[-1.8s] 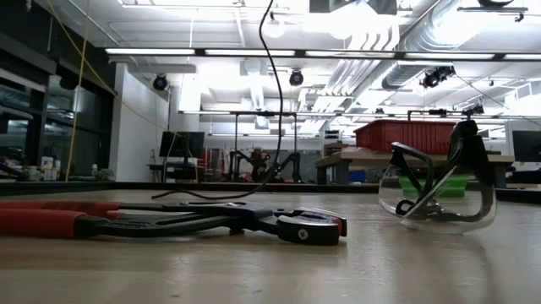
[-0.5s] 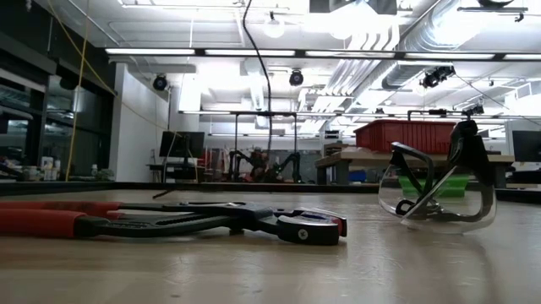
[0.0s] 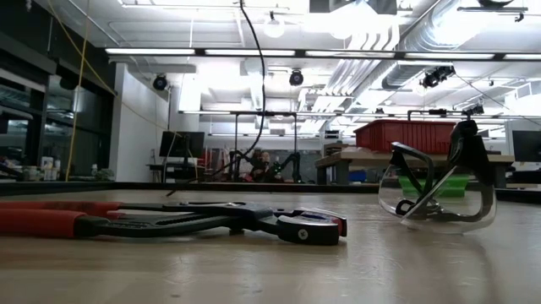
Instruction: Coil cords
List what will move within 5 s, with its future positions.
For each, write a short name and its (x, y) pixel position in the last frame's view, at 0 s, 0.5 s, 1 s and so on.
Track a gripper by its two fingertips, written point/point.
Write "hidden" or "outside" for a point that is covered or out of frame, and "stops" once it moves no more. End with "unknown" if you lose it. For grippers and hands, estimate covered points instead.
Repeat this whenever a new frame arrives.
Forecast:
black cord: (264, 106) (264, 100) (222, 89) (207, 89) (209, 97) (217, 104) (236, 105) (233, 104) (214, 107) (204, 110) (208, 109)

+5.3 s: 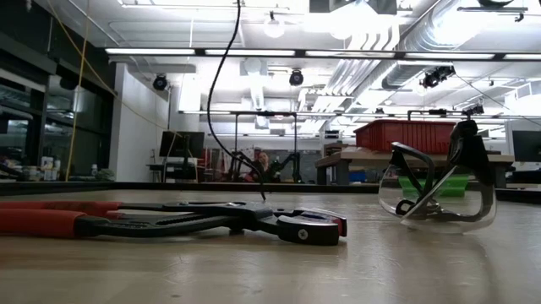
black cord: (209, 108) (221, 97) (233, 87) (211, 80) (183, 84) (199, 84) (186, 91) (201, 106) (198, 110) (162, 123) (165, 123)

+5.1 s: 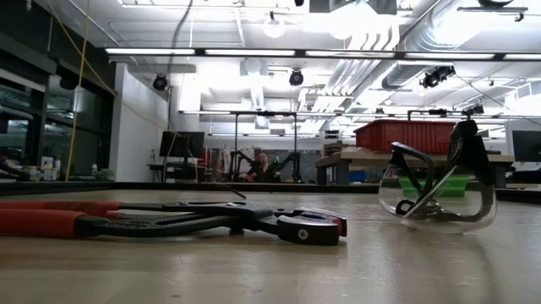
black cord: (168, 122) (169, 122) (152, 169) (148, 190) stops
spool of black cord: hidden (202, 7) (174, 124) (187, 183) (178, 186) (178, 186) (178, 186) (179, 186) (184, 187) stops
robot's left gripper: outside outside outside outside (184, 108)/(184, 108) (181, 160)/(191, 150) (170, 184)/(182, 176) (171, 182)/(183, 172) (171, 178)/(172, 178) (190, 137)/(190, 137) (183, 161)/(192, 153)
robot's right gripper: outside outside outside outside (281, 3)/(279, 14) outside/(278, 9) outside/(275, 6) outside/(276, 9) outside/(276, 9) outside/(280, 0) outside/(286, 1)

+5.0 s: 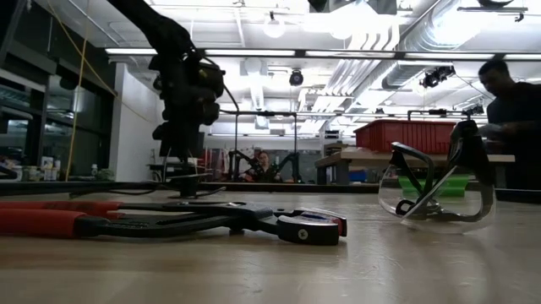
black cord: (145, 192) (145, 192) (145, 192) (143, 192) (131, 178) (140, 155) (170, 131) (182, 124) (190, 121) (196, 119) (201, 118)
spool of black cord: (188, 187) (188, 187) (188, 187) (188, 185) (199, 134) (215, 67) (231, 13) hidden hidden hidden hidden
robot's left gripper: (183, 161)/(192, 153) (177, 175)/(188, 170) (173, 181)/(184, 177) (174, 187)/(183, 184) (193, 135)/(194, 134) (203, 33)/(204, 32) outside outside outside outside outside
robot's right gripper: outside/(286, 1) outside/(286, 2) outside/(286, 2) outside/(285, 1) outside outside outside outside outside outside outside

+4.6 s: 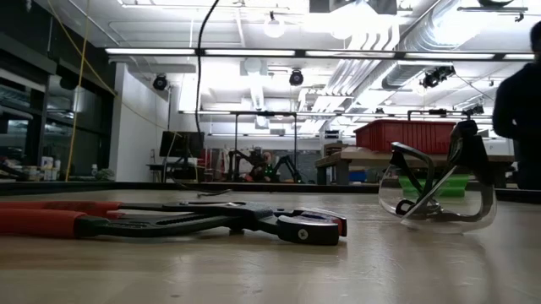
black cord: (197, 118) (202, 118) (203, 118) (205, 119) (209, 120) (208, 121) (190, 124) (160, 130) (165, 128) stops

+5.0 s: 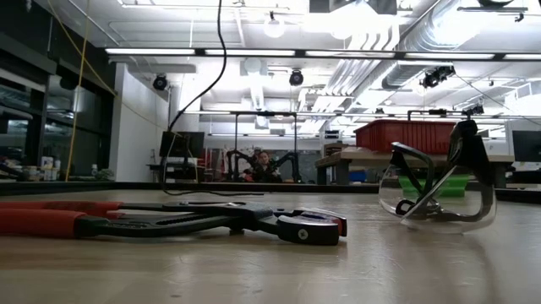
black cord: (169, 128) (183, 125) (140, 131) (143, 136) (156, 138) (163, 138) (157, 140) (174, 149) (178, 153) stops

